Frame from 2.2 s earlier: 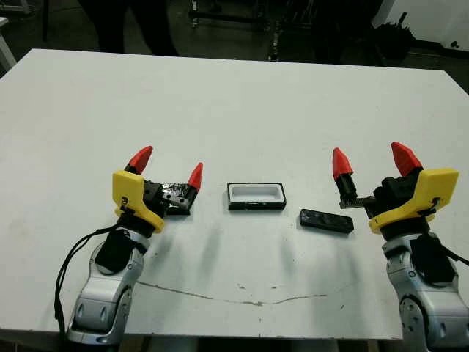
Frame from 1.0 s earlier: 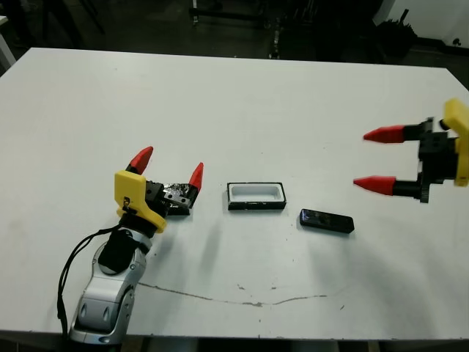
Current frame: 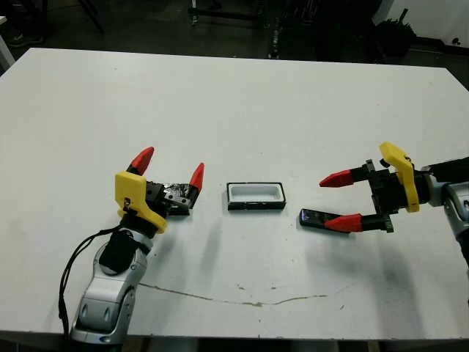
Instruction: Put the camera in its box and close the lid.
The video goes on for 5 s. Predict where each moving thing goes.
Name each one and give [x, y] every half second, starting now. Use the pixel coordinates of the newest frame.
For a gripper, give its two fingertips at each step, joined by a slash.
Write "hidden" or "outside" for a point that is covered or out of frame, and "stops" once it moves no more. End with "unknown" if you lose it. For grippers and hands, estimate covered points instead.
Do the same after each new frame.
small black camera: [326, 221] [326, 221] [326, 221] [326, 221] [326, 220] [328, 218] [326, 211] [295, 197] [264, 182] [252, 180] [254, 186]
left gripper: [153, 147]/[203, 163] [154, 147]/[204, 163] [153, 147]/[203, 162] [154, 147]/[204, 163] [154, 147]/[204, 163] [155, 147]/[205, 164] [154, 147]/[204, 163] [149, 145]/[199, 160] [143, 143]/[195, 158] stops
right gripper: [325, 224]/[320, 184] [320, 233]/[313, 192] [318, 238]/[311, 197] [315, 233]/[311, 201] [312, 227]/[312, 204] [313, 223]/[315, 205] [312, 218]/[316, 201] [281, 203]/[285, 186] [250, 188]/[254, 172] [238, 187]/[243, 170] [240, 193]/[245, 177]

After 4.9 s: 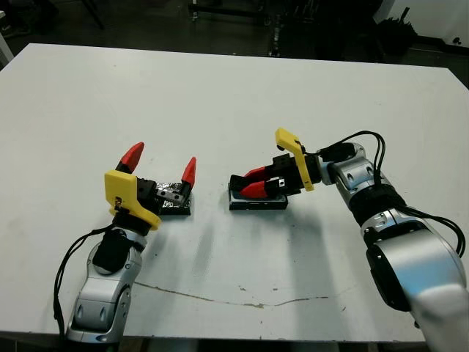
left gripper: [143, 142]/[195, 157] [144, 143]/[196, 158] [144, 142]/[196, 157] [144, 142]/[196, 156] [144, 142]/[196, 157] [145, 143]/[196, 158] [146, 143]/[197, 158] [140, 114]/[182, 155] [150, 115]/[162, 167] [169, 155]/[163, 200] [171, 170]/[161, 217]
right gripper: [240, 193]/[244, 177] [243, 194]/[247, 177] [247, 195]/[251, 178] [253, 201]/[254, 180] [260, 212]/[257, 183] [281, 203]/[281, 165] [303, 170]/[307, 129] [324, 169]/[353, 150] [344, 188]/[358, 181] [349, 186]/[353, 183] [347, 186]/[351, 183]

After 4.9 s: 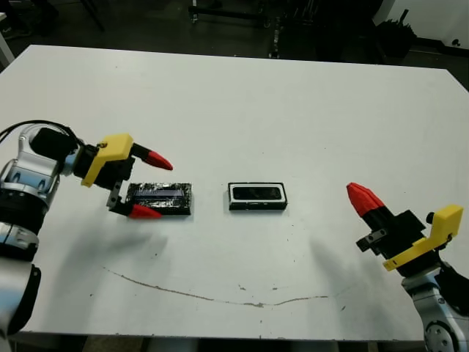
glossy black box lid: [158, 199] [158, 199] [158, 199] [158, 199] [159, 198] [159, 196] [171, 194] [201, 189] [221, 186] [231, 188] [235, 190]
left gripper: [172, 169]/[162, 216] [168, 173]/[159, 219] [164, 178]/[156, 221] [160, 182]/[154, 223] [160, 182]/[156, 217] [159, 181]/[158, 210] [168, 180]/[171, 208] [194, 175]/[202, 202] [214, 173]/[223, 199] [224, 175]/[231, 203] [227, 177]/[235, 204]

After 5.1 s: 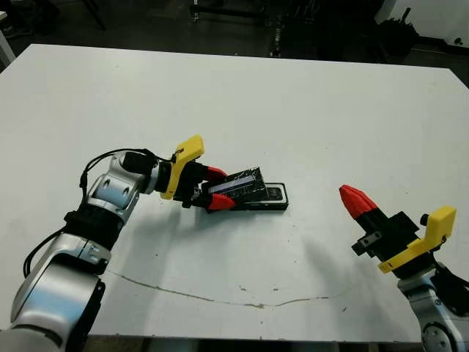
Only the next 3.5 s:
glossy black box lid: [235, 190] [245, 191] [254, 193] [261, 194] [264, 196] [267, 197] [262, 195] [257, 196]
left gripper: [228, 177]/[235, 205] [238, 178]/[245, 206] [248, 178]/[254, 207] [257, 179]/[263, 209] [262, 179]/[269, 211] [268, 179]/[276, 213] [269, 175]/[281, 213] [234, 122]/[258, 161]

